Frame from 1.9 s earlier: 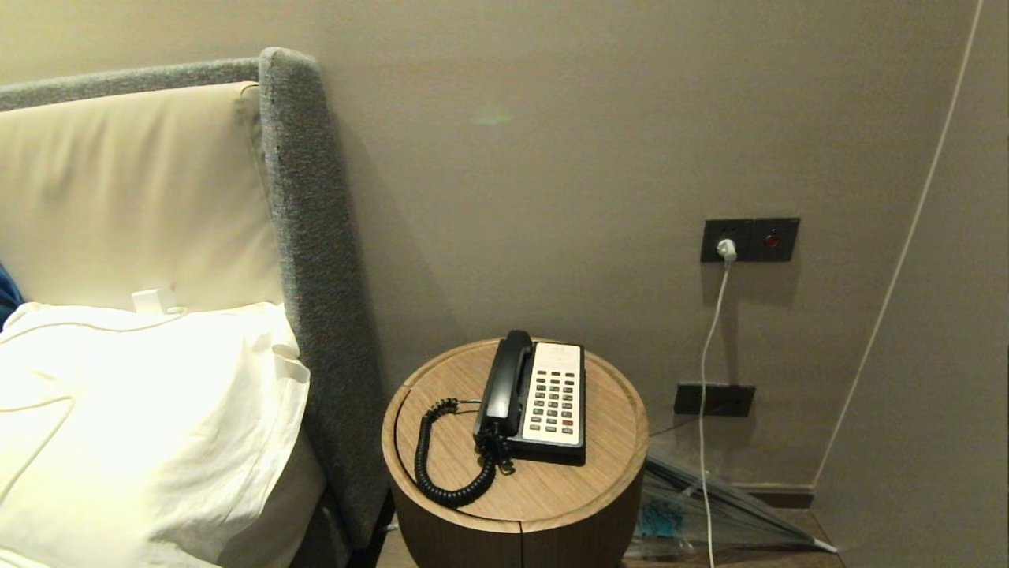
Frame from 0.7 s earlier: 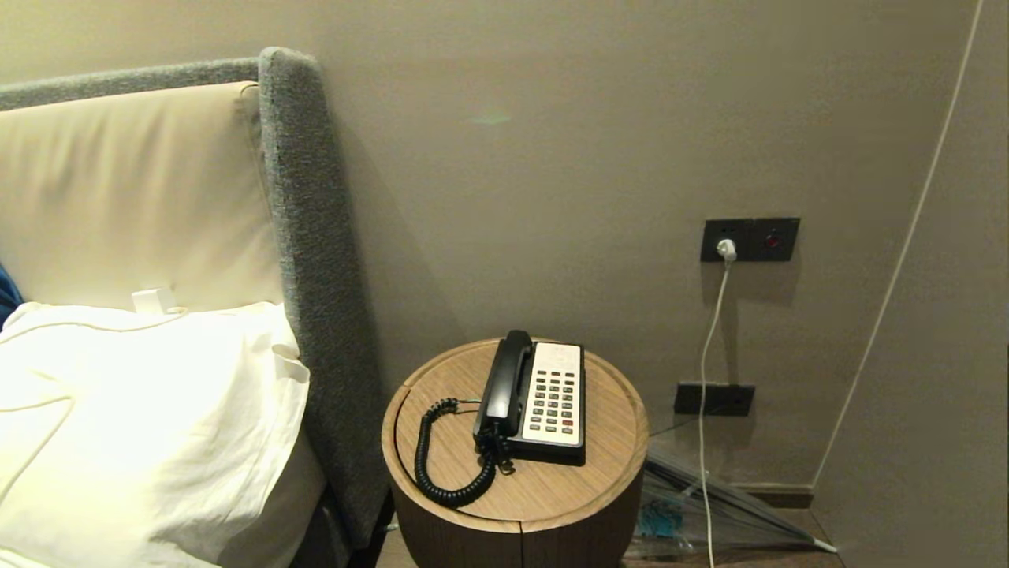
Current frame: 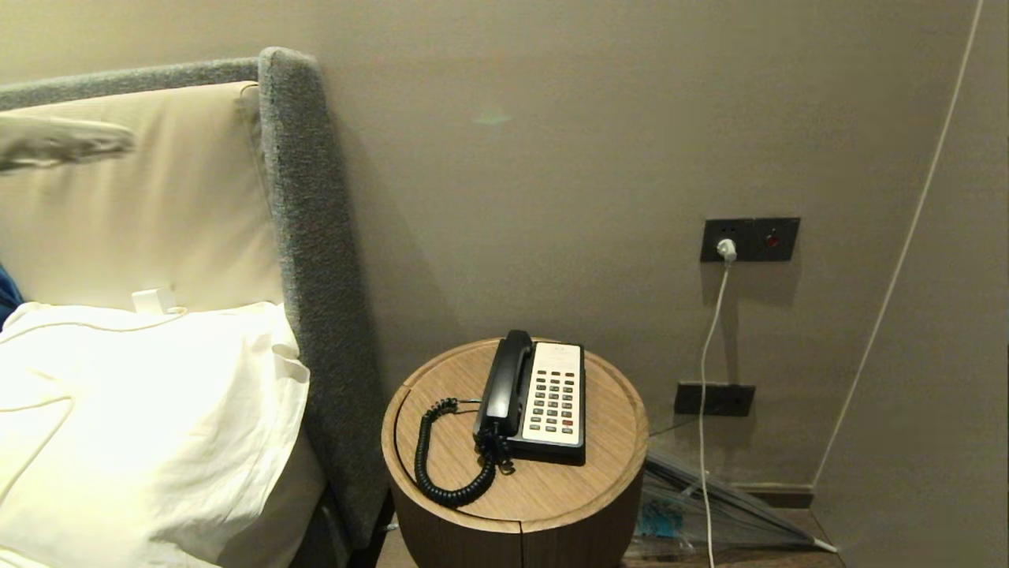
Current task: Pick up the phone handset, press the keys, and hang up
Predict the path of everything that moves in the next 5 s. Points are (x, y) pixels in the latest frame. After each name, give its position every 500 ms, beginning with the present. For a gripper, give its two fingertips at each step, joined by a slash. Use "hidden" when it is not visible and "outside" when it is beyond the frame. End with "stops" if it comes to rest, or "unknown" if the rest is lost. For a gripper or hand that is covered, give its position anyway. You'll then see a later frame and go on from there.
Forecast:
robot's left gripper: (147, 161)/(151, 161) (412, 275)/(415, 275) (462, 287)/(465, 287) (483, 323)/(486, 323) (458, 362)/(467, 363) (455, 348)/(496, 354) (461, 352)/(513, 360) (464, 359)/(520, 366) (465, 358)/(522, 365) (474, 363)/(517, 368) (484, 364)/(507, 367)

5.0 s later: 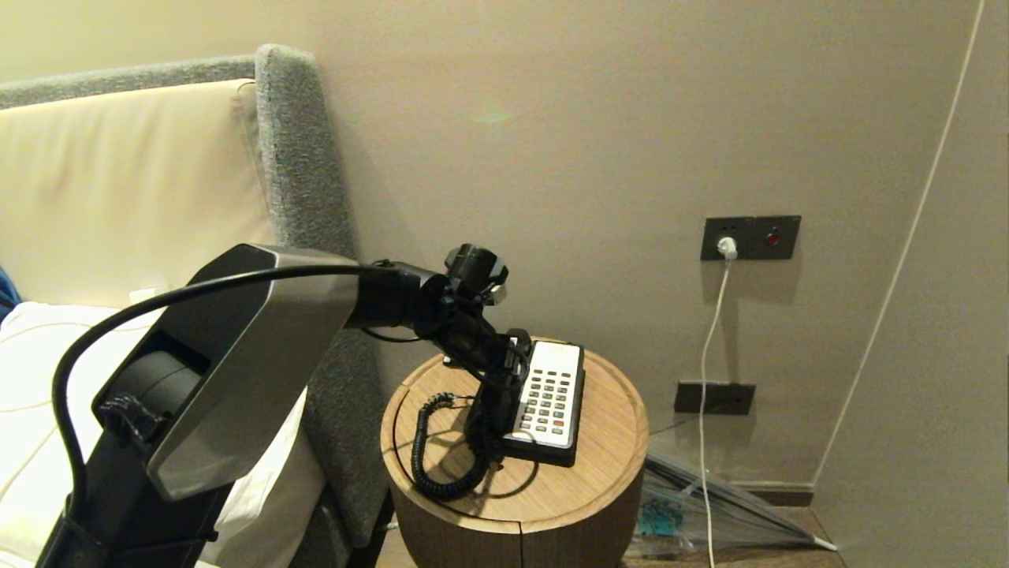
black phone handset: (501, 385) (500, 378) (482, 334) (446, 290) (373, 252) (300, 215) (272, 222) (270, 236) (272, 237) (276, 241) (282, 241)
robot's left gripper: (484, 364)/(507, 367) (486, 352)/(509, 354) (477, 306)/(502, 303) (432, 283)/(459, 270) (326, 233)/(344, 203) (275, 193)/(285, 153) (268, 215)/(281, 178) (263, 226)/(277, 192) (266, 232)/(279, 199) (267, 232)/(281, 199) (275, 236)/(289, 203)
robot's right gripper: outside outside outside outside outside outside outside outside outside outside (786, 168)/(788, 168)

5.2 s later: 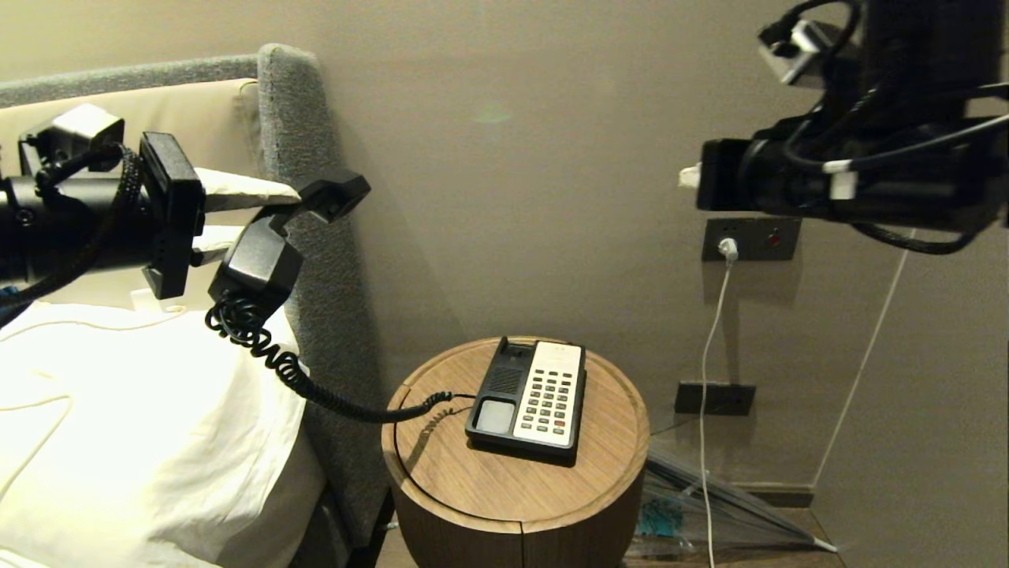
black phone handset: (285, 240) (288, 229) (291, 226) (297, 222) (302, 220) (304, 220) (305, 221) (306, 219) stops
robot's left gripper: (277, 234)/(290, 202) (280, 225)/(293, 193) (283, 223)/(296, 191) (287, 213)/(299, 182) (295, 219)/(307, 188) (296, 219)/(308, 189) (297, 218)/(308, 187) (296, 215)/(308, 185) stops
robot's right gripper: (671, 183)/(673, 183) (575, 237)/(577, 237) (569, 335)/(570, 334) (553, 353)/(555, 353) (548, 371)/(550, 371) (550, 380)/(551, 379) stops

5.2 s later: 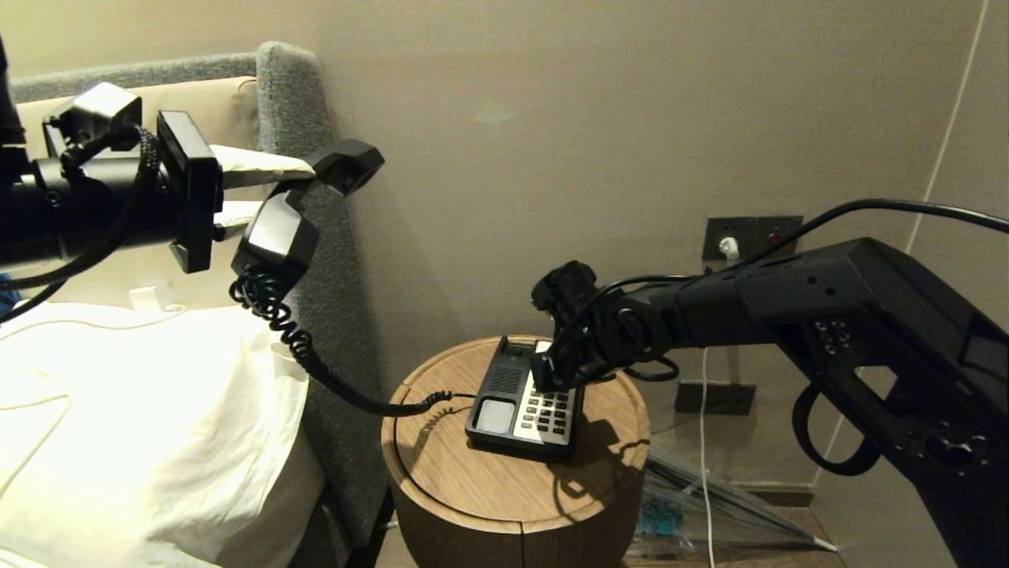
black phone handset: (303, 211) (306, 215) (304, 217) (309, 231) (308, 231) (304, 225) stops
robot's right gripper: (545, 383)/(546, 383) (547, 390)/(548, 389) (547, 392)/(548, 392) (547, 383)/(549, 382) (551, 384)/(552, 383) (557, 390)/(559, 389) (558, 393)/(559, 393) (559, 395)/(561, 395) (563, 394)/(564, 393) (556, 410)/(557, 409) (555, 423)/(557, 423)

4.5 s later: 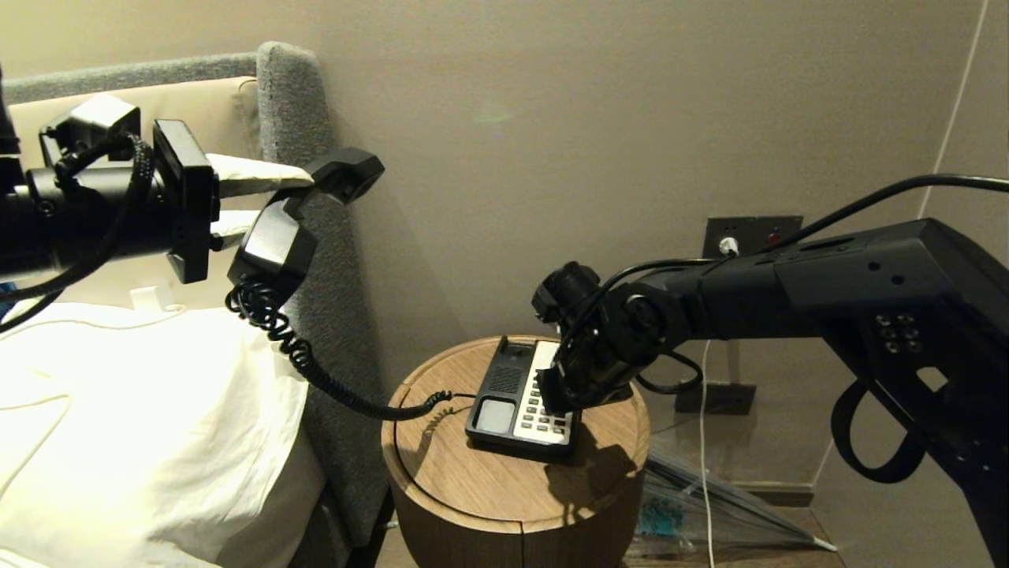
black phone handset: (300, 219) (301, 223) (301, 224) (301, 226) (302, 230) (315, 244) (354, 275) (392, 306) (439, 327) (480, 350) (497, 371)
robot's left gripper: (294, 218)/(304, 186) (295, 222)/(306, 190) (295, 224)/(306, 192) (293, 222)/(304, 190) (294, 228)/(305, 196) (295, 232)/(306, 201) (312, 247)/(325, 218) (383, 294)/(405, 284) (438, 301)/(462, 300) (468, 331)/(491, 332) (479, 342)/(502, 342)
robot's right gripper: (555, 412)/(557, 411) (555, 424)/(557, 423) (555, 428)/(557, 428) (556, 431)/(557, 430) (555, 433)/(556, 433) (555, 434)/(557, 434) (553, 408)/(555, 407) (576, 297)/(577, 298) (655, 206)/(657, 207) (690, 182)/(692, 183) (699, 183)/(701, 184)

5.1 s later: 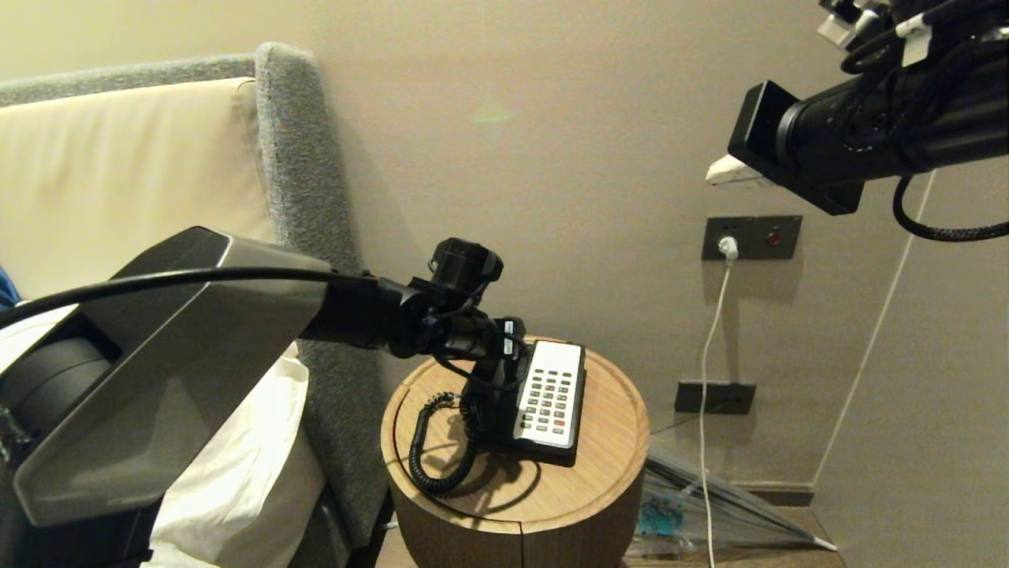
robot's left gripper: (479, 342)/(502, 342) (485, 353)/(508, 353) (487, 361)/(510, 361) (487, 366)/(510, 366) (481, 367)/(520, 367) (467, 348)/(520, 346) (453, 325)/(489, 319) (406, 281)/(409, 280) (270, 287)/(273, 285) (185, 307)/(187, 305) (183, 308)/(185, 306)
robot's right gripper: (698, 183)/(700, 184) (699, 181)/(701, 182) (700, 180)/(702, 181) (699, 175)/(700, 176) (698, 175)/(700, 176) (697, 197)/(699, 198) (707, 262)/(709, 262) (696, 288)/(698, 289) (610, 329)/(612, 329) (579, 371)/(581, 370) (577, 406)/(578, 406)

